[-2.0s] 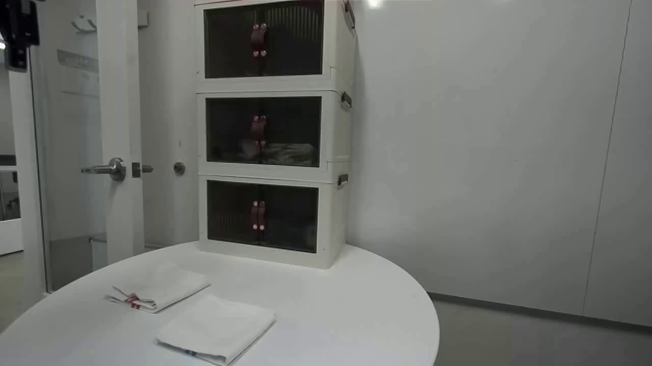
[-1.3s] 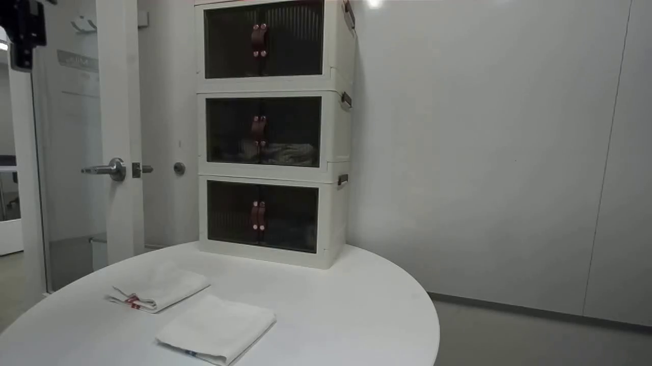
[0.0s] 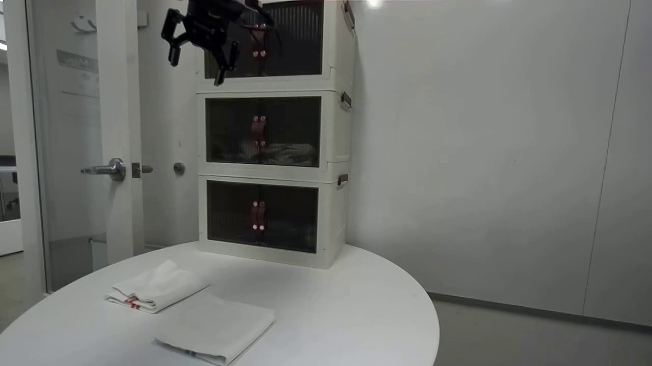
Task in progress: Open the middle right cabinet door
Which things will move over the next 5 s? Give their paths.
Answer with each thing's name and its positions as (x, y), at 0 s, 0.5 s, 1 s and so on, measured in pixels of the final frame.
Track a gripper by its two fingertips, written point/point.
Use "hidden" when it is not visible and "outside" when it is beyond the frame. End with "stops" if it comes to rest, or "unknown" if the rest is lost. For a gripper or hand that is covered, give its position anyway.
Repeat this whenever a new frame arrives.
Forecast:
gripper: (217, 86)/(177, 69) (219, 89)/(179, 72) (226, 87)/(188, 72) (242, 88)/(206, 73) (260, 107)/(228, 91) (250, 123)/(220, 110) (261, 130)/(231, 123) (261, 129)/(231, 122) (247, 132)/(217, 125) (253, 131)/(223, 124) (270, 130)/(241, 123)

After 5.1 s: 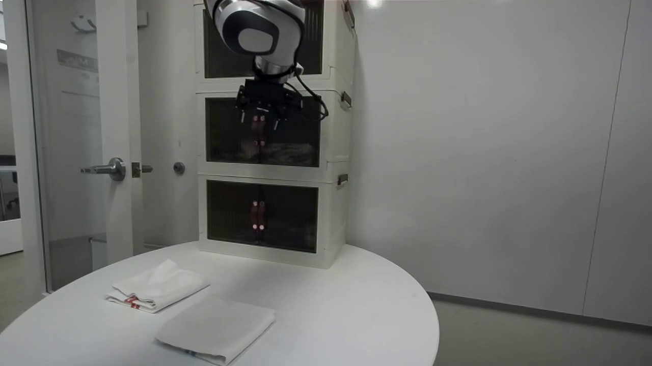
gripper: (273, 129)/(244, 123) (264, 129)/(235, 122) (257, 135)/(228, 128) (255, 135)/(225, 127) (249, 134)/(219, 121) (256, 125)/(225, 110) (272, 93)/(243, 79) (253, 77)/(225, 65) (252, 68)/(230, 64) (267, 88)/(248, 86) (273, 99)/(256, 97)

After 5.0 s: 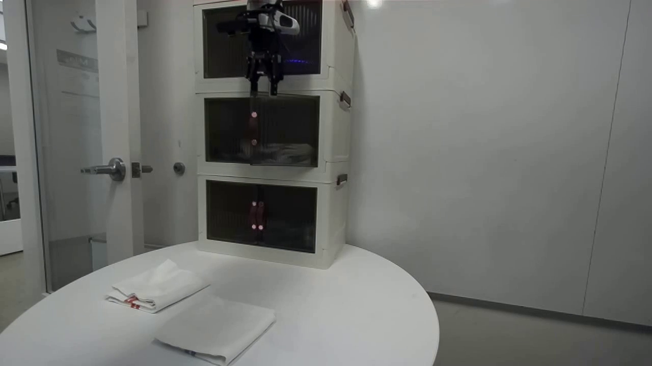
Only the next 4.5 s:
tinted cabinet door with red handle: (284, 129) (286, 129) (292, 128) (304, 127) (315, 126) stops
gripper: (273, 99)/(256, 97) (291, 100)/(274, 103) (307, 89)/(286, 95) (330, 88)/(300, 96) (354, 80)/(319, 92) (325, 72)/(291, 77) (274, 36)/(240, 34) (260, 77)/(230, 74) (252, 85)/(222, 83) (236, 93)/(201, 91)

